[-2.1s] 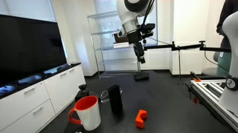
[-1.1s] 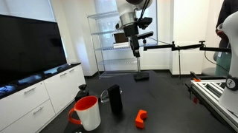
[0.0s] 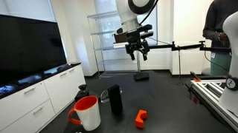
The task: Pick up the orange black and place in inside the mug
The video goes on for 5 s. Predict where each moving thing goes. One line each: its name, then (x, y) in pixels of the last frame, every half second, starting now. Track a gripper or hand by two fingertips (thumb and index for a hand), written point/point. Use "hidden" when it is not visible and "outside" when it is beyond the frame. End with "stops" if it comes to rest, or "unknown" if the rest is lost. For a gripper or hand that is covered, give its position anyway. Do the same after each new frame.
human hand: (223, 35)/(224, 38) (223, 30)/(224, 34) (217, 31)/(220, 34) (220, 34)/(223, 37) outside outside (221, 36)/(224, 39) (225, 38)/(228, 41) stops
gripper: (134, 60)/(145, 60) (125, 65)/(139, 66) (124, 65)/(139, 67) (128, 74)/(143, 75) (132, 85)/(150, 85) (130, 93)/(150, 94) (133, 96)/(152, 97) (135, 98)/(154, 101) (133, 107)/(153, 111) (131, 109)/(151, 113) (131, 113)/(152, 117)

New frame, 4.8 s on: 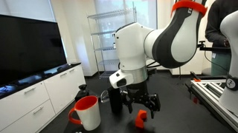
orange arch block: (141, 119) (141, 119) (141, 119) (133, 101) (120, 85) (106, 74) (99, 70) (97, 79) (92, 88) (87, 92) (85, 94)
human hand: (226, 40)/(229, 43) (226, 39)/(228, 43) (225, 38)/(228, 41) (215, 20)/(218, 23) (209, 15)/(214, 18) (207, 19)/(213, 22) (213, 24)/(218, 26) (215, 27)/(220, 29) (213, 30)/(218, 33) (213, 32)/(218, 34) (214, 33)/(219, 35)
gripper: (131, 112)/(151, 116) (133, 115)/(148, 118) (138, 118)/(142, 119) (133, 107)/(137, 108) (114, 61)/(117, 62) (101, 63)/(103, 64) (96, 68)/(98, 69) (98, 80)/(100, 81) (89, 87)/(92, 88) (86, 89)/(88, 90) (82, 93)/(84, 95)

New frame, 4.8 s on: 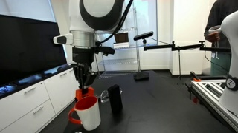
orange arch block: (85, 93) (84, 95) (83, 97) (84, 100) (87, 106) stops
human hand: (214, 33)/(219, 35) (213, 33)/(219, 35) (213, 33)/(218, 35) (213, 32)/(218, 35) (216, 28)/(220, 31) (221, 20)/(224, 22) (219, 16)/(224, 17) (216, 16)/(221, 18) (215, 17)/(220, 19) stops
gripper: (83, 91)/(85, 93) (82, 94)/(84, 96) (81, 93)/(83, 95) (80, 92)/(84, 95) (77, 88)/(87, 95) (94, 85)/(107, 91) (106, 79)/(120, 84) (106, 81)/(114, 89) (106, 79)/(106, 89) (115, 78)/(110, 90) (117, 80)/(113, 93)

